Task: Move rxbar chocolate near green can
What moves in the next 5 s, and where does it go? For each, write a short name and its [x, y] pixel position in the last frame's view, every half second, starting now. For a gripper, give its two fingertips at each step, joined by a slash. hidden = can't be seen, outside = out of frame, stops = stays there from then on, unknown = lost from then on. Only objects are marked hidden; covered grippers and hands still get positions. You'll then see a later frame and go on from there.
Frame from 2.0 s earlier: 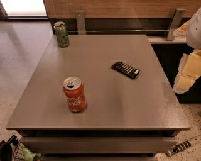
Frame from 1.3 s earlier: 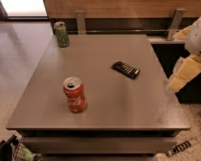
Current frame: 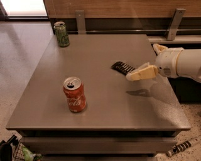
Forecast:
white gripper with yellow fingers: [128, 78]/[154, 46] [126, 78]/[152, 48] [125, 77]/[150, 50] [123, 78]/[147, 53] [120, 81]/[143, 58] [118, 82]/[140, 61] [117, 79]/[139, 61] [119, 75]/[136, 61] [124, 70]/[133, 62] [124, 70]/[133, 62] [124, 70]/[132, 62]

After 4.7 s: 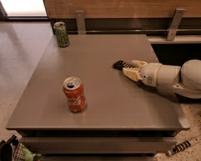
black chocolate bar: [127, 68] [127, 68] [127, 68] [127, 68] [127, 68] [127, 68] [127, 68] [127, 64] [126, 53] [120, 42] [109, 35]
white gripper with yellow fingers: [124, 70]/[132, 62] [124, 70]/[132, 62] [124, 70]/[131, 63] [124, 70]/[131, 63] [124, 70]/[130, 63] [124, 70]/[130, 63] [124, 70]/[130, 63] [124, 66]/[131, 58] [123, 56]/[130, 47] [117, 46]/[125, 36] [106, 38]/[112, 28]

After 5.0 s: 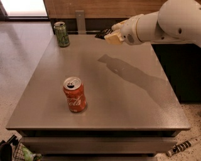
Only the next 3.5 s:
black chocolate bar: [109, 35] [108, 34] [104, 32] [99, 32] [92, 37] [86, 42] [82, 45] [81, 46]
white gripper with yellow fingers: [106, 38]/[112, 28] [105, 37]/[112, 27] [101, 34]/[108, 25] [97, 33]/[102, 26] [90, 38]/[95, 31] [84, 43]/[88, 37] [79, 46]/[84, 40] [79, 46]/[83, 40]

